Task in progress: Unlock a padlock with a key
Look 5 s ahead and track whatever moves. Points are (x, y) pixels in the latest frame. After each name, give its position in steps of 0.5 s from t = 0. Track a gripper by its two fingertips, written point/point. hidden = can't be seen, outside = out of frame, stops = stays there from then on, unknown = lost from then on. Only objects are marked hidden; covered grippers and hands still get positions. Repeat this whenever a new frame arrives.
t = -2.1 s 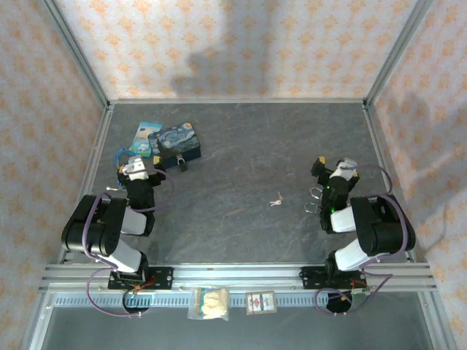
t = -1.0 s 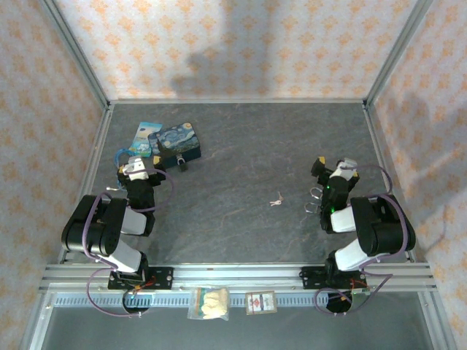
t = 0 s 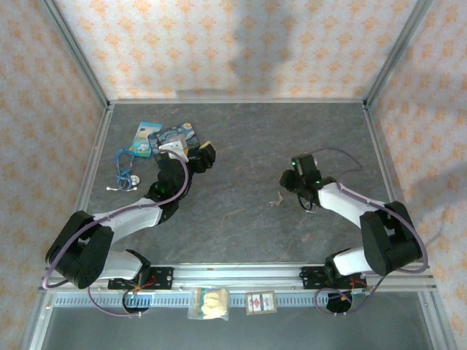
small silver keys: (277, 201) (277, 201) (278, 202) (277, 203) (270, 190) (269, 199) (269, 202) hidden hidden hidden (268, 201)
robot's left gripper: (192, 145)/(214, 143) (201, 150)/(220, 148) (203, 150)/(220, 147) (229, 163)/(240, 157) (239, 170)/(248, 164) (240, 170)/(248, 164) (235, 165)/(244, 159) (234, 165)/(243, 159) (232, 163)/(241, 156) (231, 161)/(240, 154) (237, 164)/(244, 158)
robot's right gripper: (282, 181)/(292, 182) (277, 198)/(285, 198) (282, 196)/(283, 196) (274, 193)/(274, 193) (265, 177)/(265, 177) (266, 189)/(268, 190) (268, 194)/(278, 195) (263, 202)/(272, 202) (267, 202)/(273, 203) (272, 202)/(272, 202) (266, 192)/(266, 192)

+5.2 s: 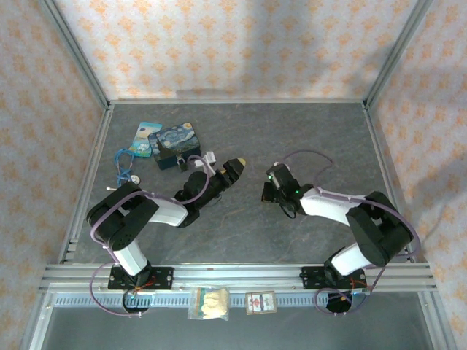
small silver keys: (268, 201) (268, 201) (268, 201) hidden (268, 201) (268, 201) hidden (266, 201) (263, 194) (259, 187) (258, 185)
robot's left gripper: (241, 170)/(248, 163) (242, 171)/(249, 165) (241, 171)/(248, 164) (238, 168)/(246, 161) (235, 168)/(242, 161) (233, 166)/(241, 160) (233, 167)/(240, 160) (233, 167)/(240, 160) (238, 171)/(245, 166) (250, 185)/(254, 183) (258, 187)/(262, 186)
robot's right gripper: (265, 191)/(265, 191) (266, 197)/(276, 196) (268, 197)/(277, 196) (265, 197)/(276, 196) (272, 194)/(273, 194) (263, 195)/(274, 195) (262, 199)/(272, 197) (269, 197)/(270, 197) (260, 192)/(260, 192) (258, 182)/(258, 182) (258, 181)/(258, 181)

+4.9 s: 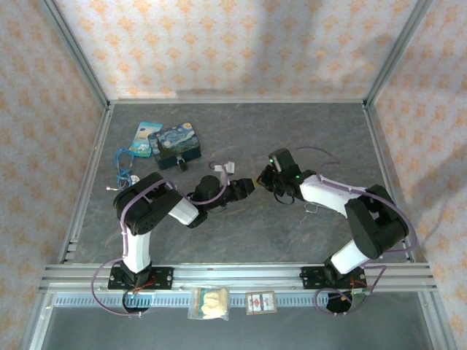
small silver keys: (258, 185) (259, 185) (260, 183) (259, 179) (261, 161) (258, 167) (254, 174) (252, 178) (253, 179) (256, 175) (257, 170)
robot's left gripper: (257, 185)/(261, 185) (258, 189)/(262, 189) (262, 185)/(264, 185) (262, 185)/(262, 185) (258, 180)/(258, 180) (252, 181)/(252, 181) (251, 180)/(251, 180) (254, 182)/(254, 182) (236, 166)/(244, 168) (248, 175)/(250, 170) (254, 169)/(254, 164)
robot's right gripper: (258, 181)/(258, 181) (258, 180)/(258, 180) (259, 179)/(259, 179) (255, 174)/(261, 177) (259, 162)/(266, 161) (253, 178)/(258, 178) (249, 177)/(252, 179) (250, 176)/(251, 177) (252, 177)/(252, 177) (260, 174)/(260, 174) (259, 169)/(259, 169)

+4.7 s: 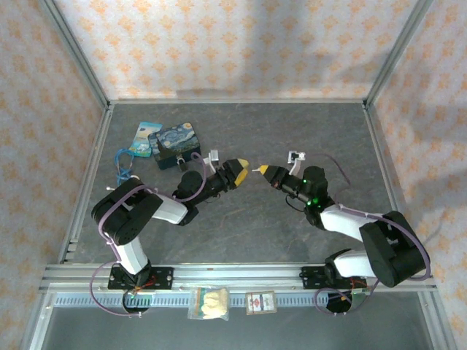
small silver keys: (258, 171) (256, 170) (257, 168) (255, 165) (253, 160) (253, 167) (251, 170) (252, 170) (253, 169) (254, 168) (253, 163)
robot's left gripper: (250, 172)/(251, 166) (256, 168)/(257, 164) (259, 168)/(259, 165) (259, 167)/(259, 167) (258, 153)/(258, 153) (254, 165)/(254, 165) (254, 164)/(254, 164) (256, 164)/(256, 164) (257, 161)/(257, 161) (240, 146)/(251, 153) (193, 152)/(209, 145)
robot's right gripper: (260, 169)/(260, 169) (258, 169)/(258, 169) (258, 167)/(258, 167) (256, 165)/(263, 164) (259, 162)/(266, 158) (255, 163)/(258, 159) (253, 170)/(256, 166) stops

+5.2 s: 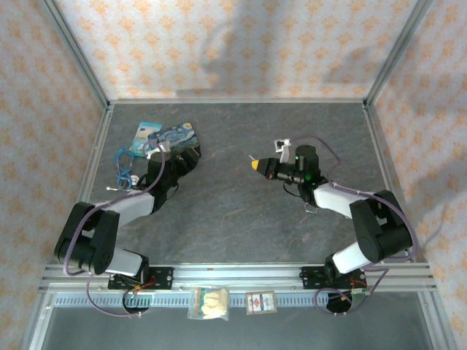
small silver keys: (253, 161) (253, 161) (253, 161) (251, 163) (244, 170) (233, 177) (231, 175) (232, 174) stops
blue painted tin box: (175, 145) (174, 144) (173, 142) (174, 142) (184, 145) (205, 145) (215, 145) (216, 145) (218, 146) stops
small dark padlock: hidden hidden hidden hidden (198, 156) (213, 156) (221, 156) stops
robot's left gripper: (184, 162)/(198, 152) (181, 163)/(192, 156) (179, 163)/(190, 158) (191, 158)/(192, 157) (204, 156)/(205, 155) (223, 157)/(224, 156) (229, 160)/(229, 159) stops
robot's right gripper: (252, 165)/(252, 165) (251, 165)/(251, 165) (251, 165)/(251, 165) (251, 165)/(251, 165) (244, 172)/(244, 172) (231, 182)/(231, 182) (229, 177)/(229, 177) (231, 176)/(231, 176) (232, 176)/(232, 176) (233, 175)/(233, 175) (233, 171)/(233, 171)

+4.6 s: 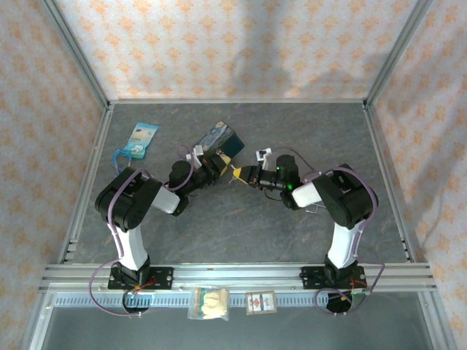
small silver keys: (233, 173) (233, 171) (234, 170) (234, 168) (233, 167) (233, 168) (235, 166) (233, 163) (231, 161) (231, 162) (232, 166)
small dark padlock: (223, 157) (223, 155) (223, 154) (222, 152) (222, 152) (222, 153) (223, 152) (222, 149) (220, 146) (221, 147) (222, 151)
robot's left gripper: (233, 163)/(233, 162) (233, 160)/(233, 160) (233, 161)/(234, 161) (233, 158)/(233, 158) (232, 157)/(232, 157) (233, 159)/(233, 158) (234, 158)/(234, 157) (233, 155)/(234, 155) (231, 151)/(231, 151) (232, 150)/(232, 150) (231, 155)/(231, 155)
robot's right gripper: (233, 175)/(233, 175) (233, 171)/(233, 171) (234, 171)/(234, 171) (233, 168)/(233, 168) (232, 167)/(232, 167) (233, 168)/(233, 168) (234, 166)/(234, 166) (233, 165)/(233, 165) (231, 161)/(231, 161) (231, 161)/(231, 161) (232, 166)/(232, 166)

